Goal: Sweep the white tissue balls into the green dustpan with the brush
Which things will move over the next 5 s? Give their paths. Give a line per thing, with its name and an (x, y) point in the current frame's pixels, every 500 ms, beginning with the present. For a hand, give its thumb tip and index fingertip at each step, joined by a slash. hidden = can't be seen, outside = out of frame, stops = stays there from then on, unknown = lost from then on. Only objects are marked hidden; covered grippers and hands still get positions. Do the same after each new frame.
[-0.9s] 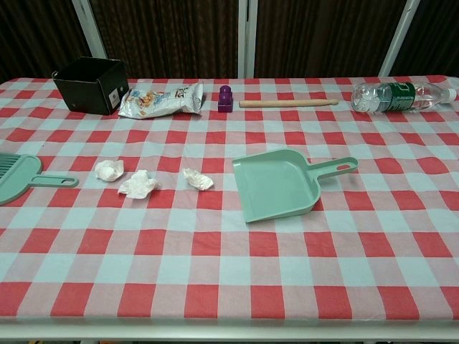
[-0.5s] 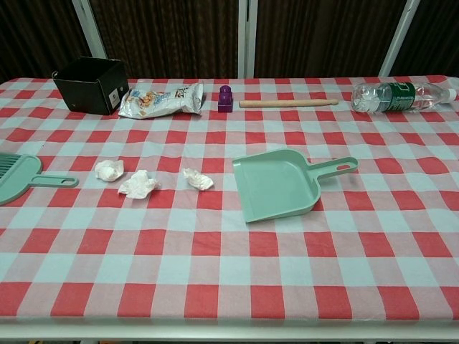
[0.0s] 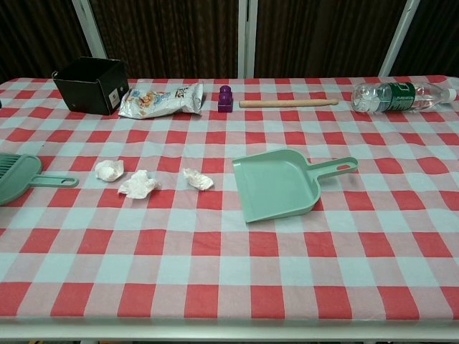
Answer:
green brush: (17, 178) (17, 178) (17, 178) (17, 179) (22, 175) (25, 165) (34, 169) (38, 174) (40, 177) (41, 173) (66, 166)
green dustpan: (283, 183) (283, 183) (283, 183) (283, 183) (283, 183) (283, 183) (283, 183) (284, 181) (283, 183) (278, 178) (267, 172)
left robot hand: outside (42, 187)/(61, 161) (44, 189)/(58, 172) (46, 189)/(55, 176) (53, 179)/(60, 165) (54, 159)/(58, 145) (64, 163)/(66, 148) (67, 167)/(70, 153) (70, 170)/(72, 156) (70, 164)/(72, 149) (92, 152)/(93, 140)
right robot hand: outside outside outside outside outside (389, 153)/(364, 123) (351, 168)/(333, 147) (334, 173)/(318, 158) (335, 174)/(320, 160) (327, 171)/(315, 156) (316, 163)/(304, 149)

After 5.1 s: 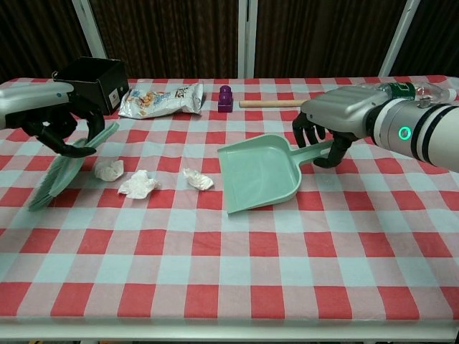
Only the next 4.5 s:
green brush: (70, 165) (128, 158) (179, 151) (186, 137) (165, 148) (191, 150) (219, 140) (190, 132) (119, 144) (86, 158)
green dustpan: (265, 171) (256, 175) (247, 173) (244, 176) (241, 181) (236, 183) (233, 183) (236, 182) stops
white tissue ball: (109, 170) (133, 173) (179, 177) (191, 173) (197, 174) (213, 173) (228, 171) (229, 167) stops
white tissue ball: (138, 185) (142, 185) (177, 195) (186, 198) (191, 199) (206, 197) (227, 194) (236, 190) (239, 187) (239, 187)
white tissue ball: (198, 179) (198, 179) (202, 180) (217, 182) (220, 184) (229, 181) (243, 178) (249, 175) stops
left robot hand: (95, 150)/(95, 138) (151, 140)/(151, 131) (201, 129)/(198, 120) (205, 111)/(201, 103) (180, 123)/(176, 115) (206, 126)/(201, 118) (235, 115)/(229, 107) (207, 106)/(202, 98) (141, 128)/(143, 116) (116, 153)/(128, 138)
right robot hand: (315, 162)/(302, 148) (304, 165)/(292, 151) (294, 165)/(283, 152) (292, 169)/(280, 155) (289, 172)/(278, 159) (284, 174)/(274, 161) (281, 175)/(271, 162) (287, 176)/(271, 156) (310, 166)/(284, 129) (344, 142)/(313, 96)

